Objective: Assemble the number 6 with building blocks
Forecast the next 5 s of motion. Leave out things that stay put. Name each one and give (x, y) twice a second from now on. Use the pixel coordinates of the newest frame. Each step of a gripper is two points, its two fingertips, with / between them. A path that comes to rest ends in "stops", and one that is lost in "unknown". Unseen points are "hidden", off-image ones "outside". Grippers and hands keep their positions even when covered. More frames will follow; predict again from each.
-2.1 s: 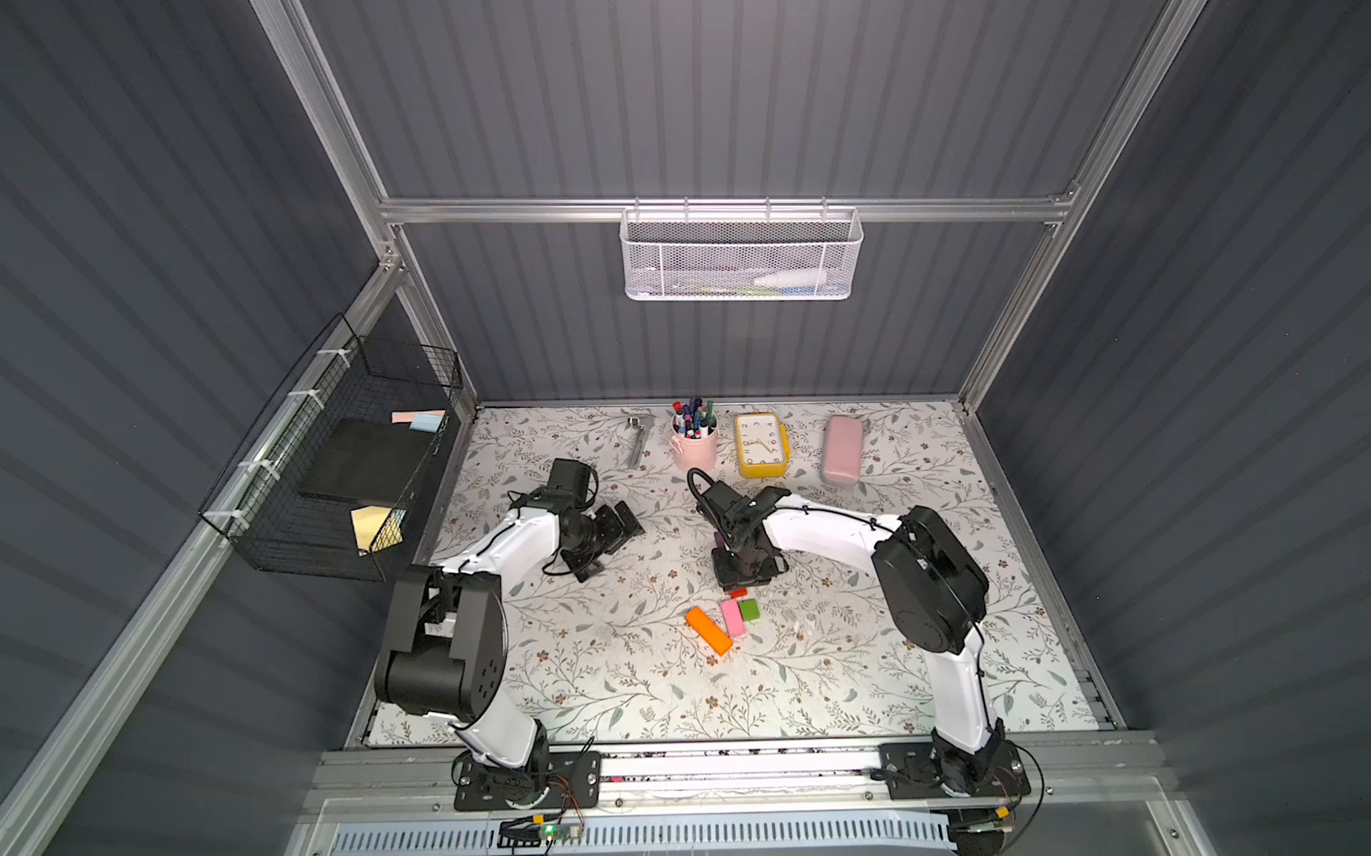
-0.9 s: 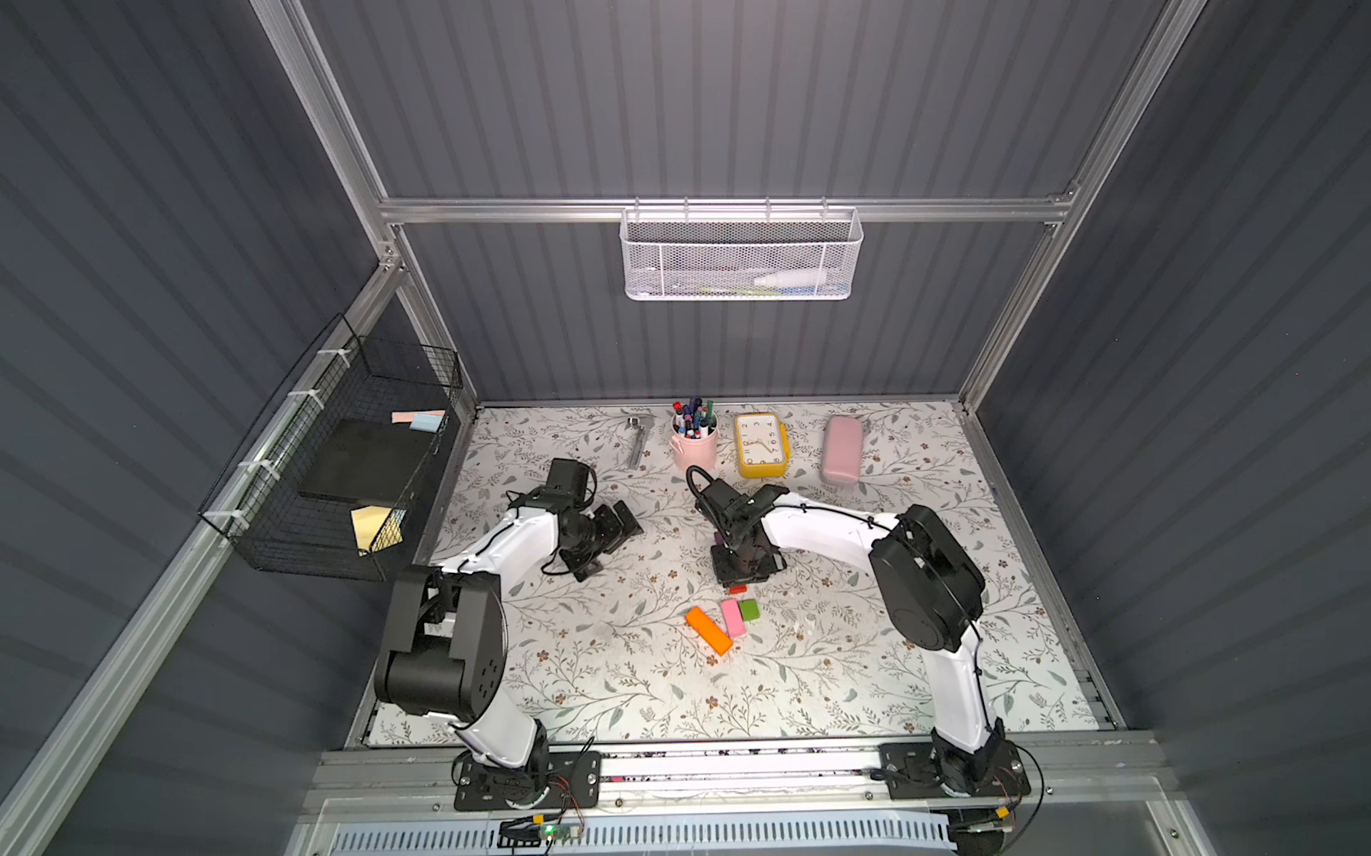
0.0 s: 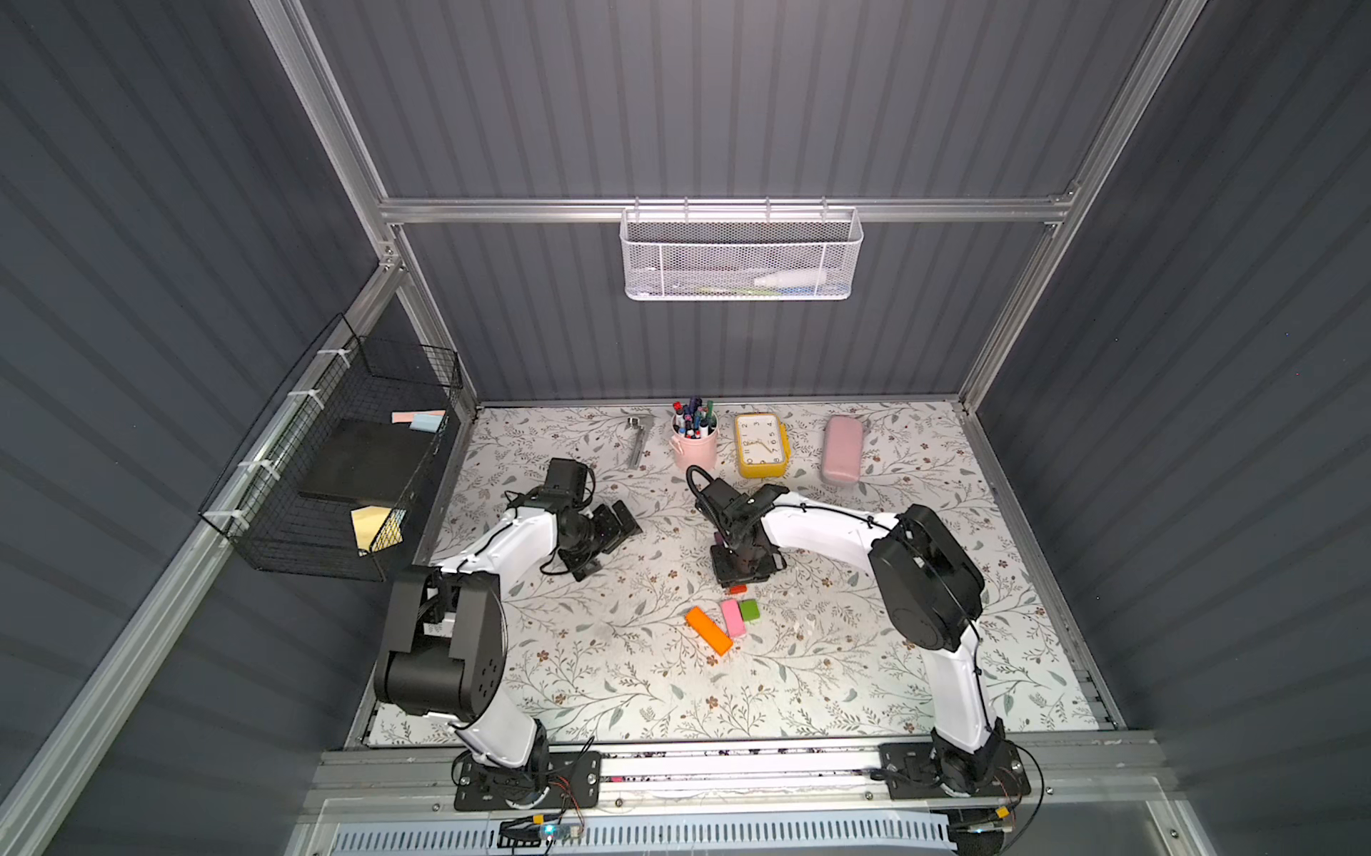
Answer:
long orange block: (707, 629) (707, 629) (707, 629) (707, 629) (707, 629) (707, 629) (709, 629) (709, 631) (709, 633) (717, 611) (732, 567)
robot's right gripper: (724, 584)/(743, 581) (723, 582)/(745, 579) (724, 556)/(748, 553) (708, 600)/(730, 592) (692, 624)/(719, 611) (689, 636)/(715, 622) (691, 638)/(716, 624) (697, 640)/(714, 631) (699, 640)/(712, 632) (691, 613)/(705, 604) (724, 565)/(740, 562)

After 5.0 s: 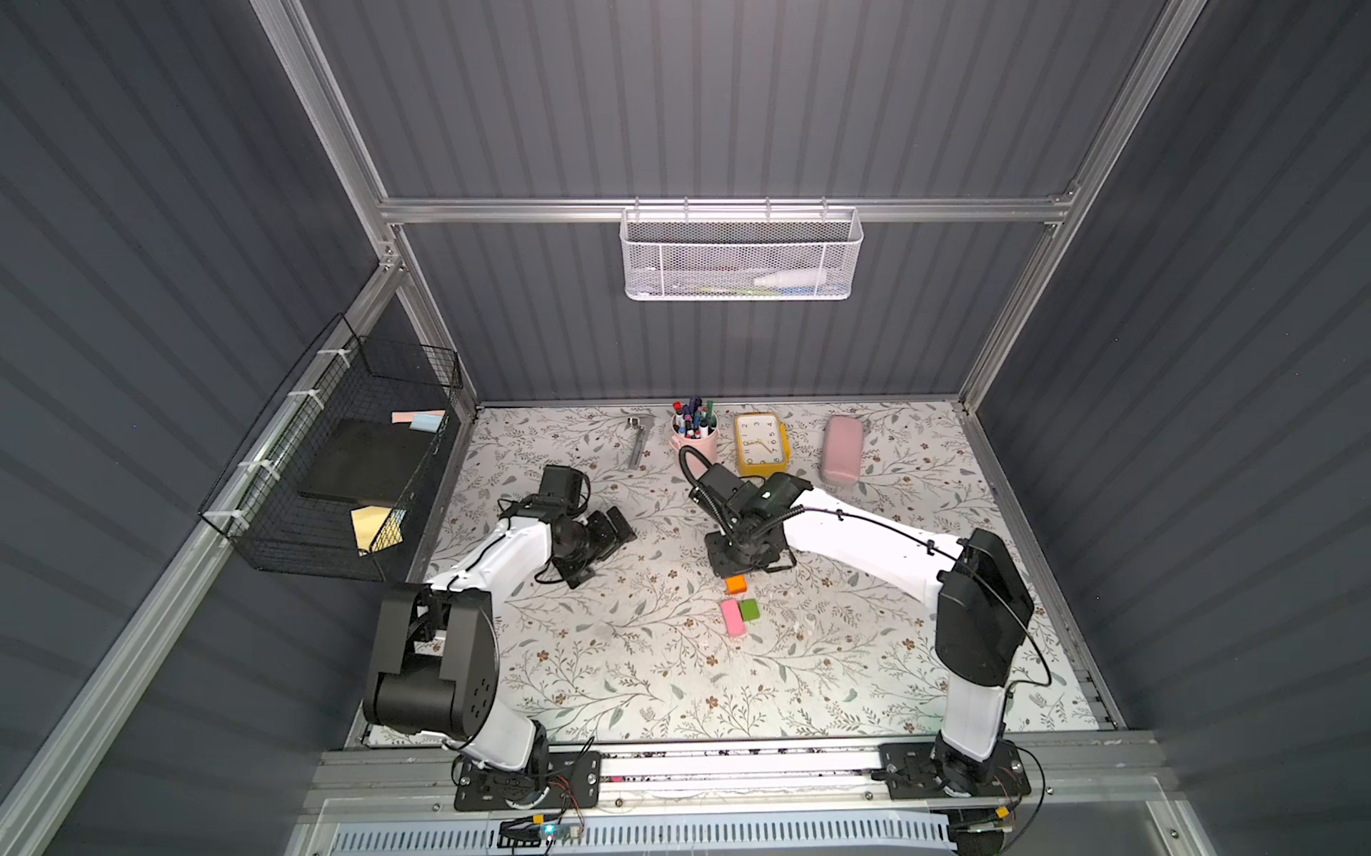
long orange block: (730, 567) (757, 572) (776, 574) (777, 568) (771, 569) (768, 577) (775, 584) (781, 586) (778, 588) (773, 590) (766, 592)
robot's right gripper: (720, 568)/(736, 564) (744, 551)/(759, 557) (772, 576)/(782, 589) (769, 565)/(778, 578) (763, 560)/(770, 575) (755, 569)/(763, 583) (769, 579)/(777, 593) (777, 580)/(784, 594) (773, 583)/(781, 597) (765, 586)/(773, 599) (758, 587)/(765, 601)

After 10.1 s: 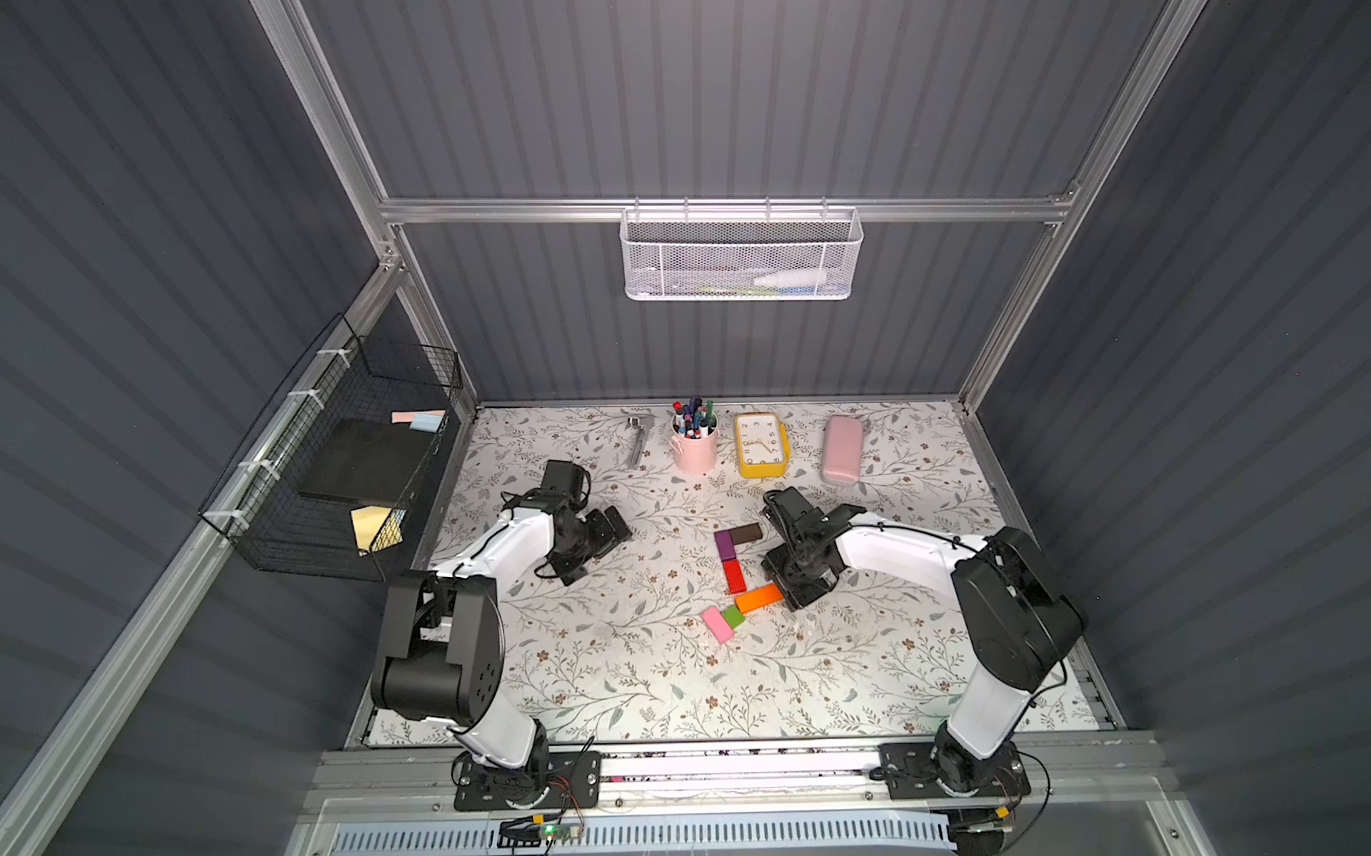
robot's right gripper: (770, 581)/(785, 604) (768, 581)/(780, 600) (767, 587)/(775, 601) (772, 599)/(779, 613) (774, 598)/(780, 613) (772, 592)/(778, 607) (771, 589)/(776, 604) (769, 587)/(774, 602) (768, 578)/(776, 603) (769, 576)/(777, 602) (744, 548)/(759, 572)

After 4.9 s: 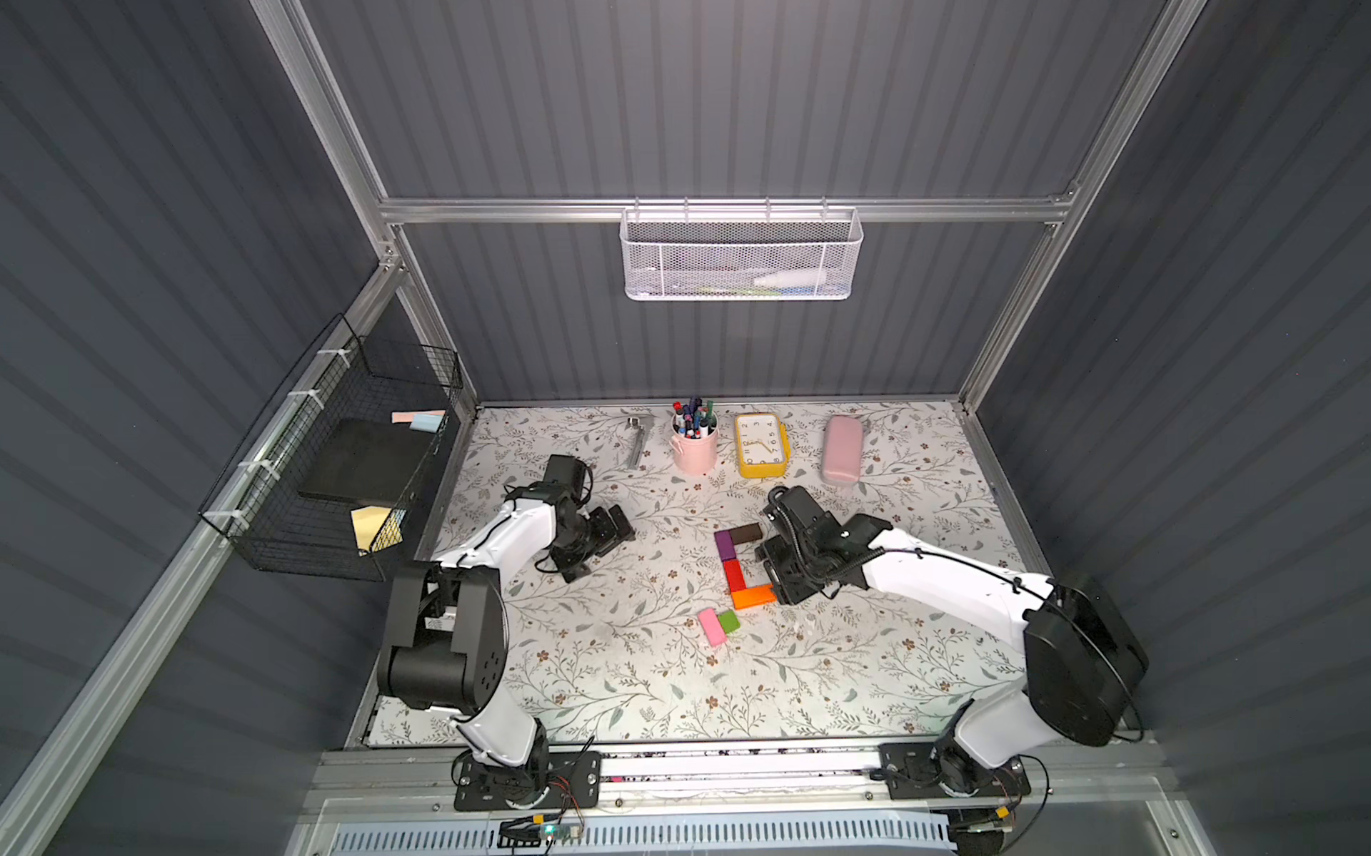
robot's left gripper: (592, 569)/(633, 538) (592, 566)/(632, 534) (590, 553)/(629, 519) (608, 547)/(652, 518) (645, 584)/(687, 554) (660, 608)/(696, 574) (661, 623)/(696, 590) stops
robot's right gripper: (759, 561)/(771, 587) (693, 520)/(718, 528) (753, 565)/(780, 566) (743, 584)/(766, 599) (729, 598)/(747, 618) (722, 594)/(740, 613) (723, 606)/(742, 625) (725, 617)/(743, 635) stops

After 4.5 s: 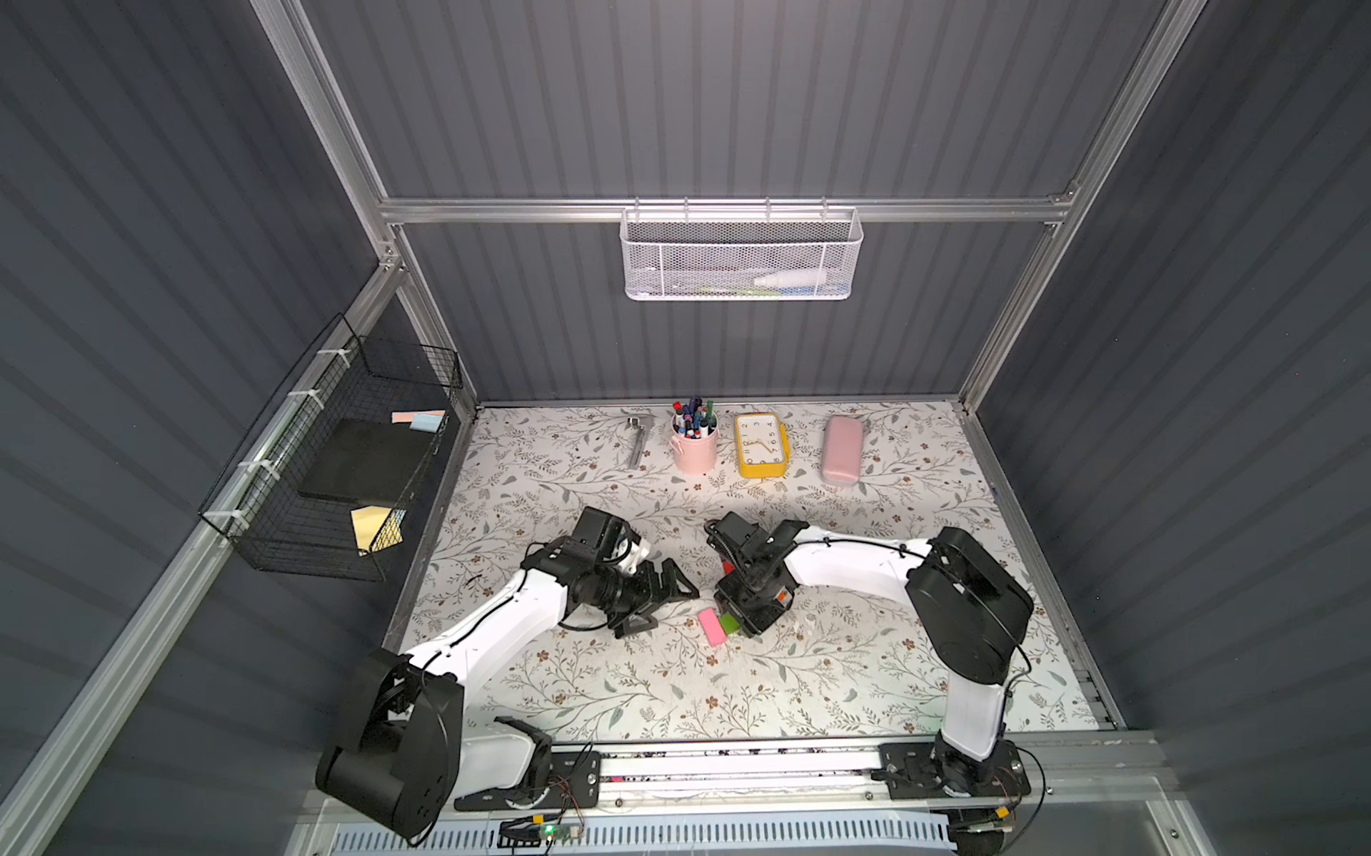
robot's right gripper: (724, 614)/(740, 633) (726, 617)/(737, 630) (730, 611)/(741, 623) (766, 557)/(780, 568) (772, 535)/(788, 537) (762, 553)/(778, 552) (760, 562)/(776, 561) stops

